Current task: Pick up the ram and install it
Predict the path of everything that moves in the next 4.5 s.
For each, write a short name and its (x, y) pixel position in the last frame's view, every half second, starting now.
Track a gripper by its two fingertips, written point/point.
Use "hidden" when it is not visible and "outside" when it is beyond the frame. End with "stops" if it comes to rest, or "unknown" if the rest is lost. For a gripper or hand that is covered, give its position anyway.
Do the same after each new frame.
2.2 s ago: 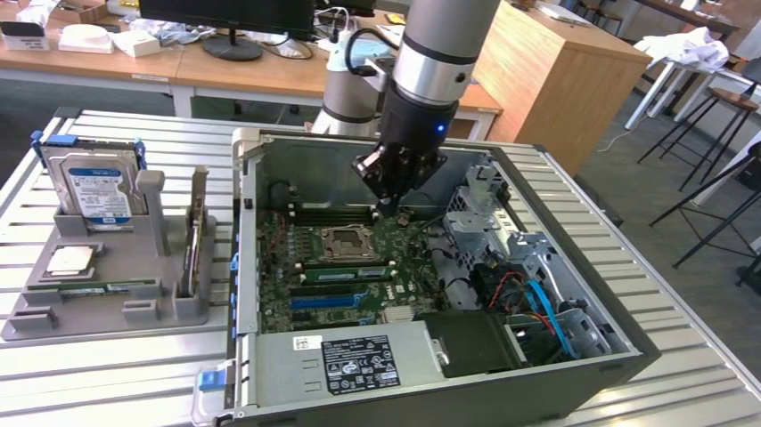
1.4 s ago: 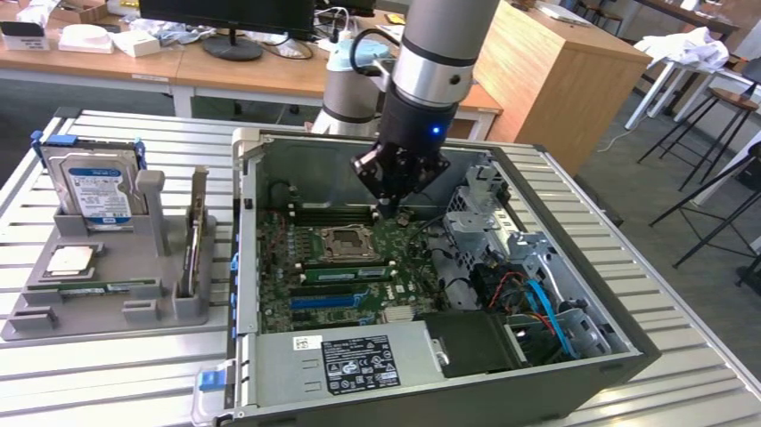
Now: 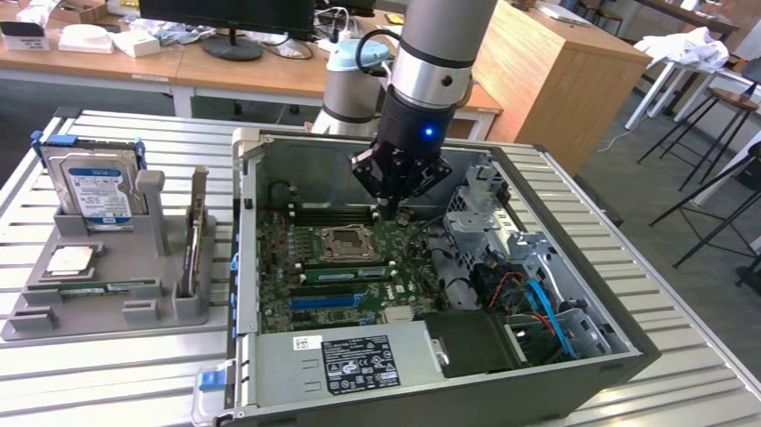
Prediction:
black robot gripper: (390, 219)/(385, 218) (386, 219)/(381, 218) (381, 219)/(377, 218) (377, 219)/(372, 218) (376, 220)/(371, 219) (375, 221)/(370, 220) stops

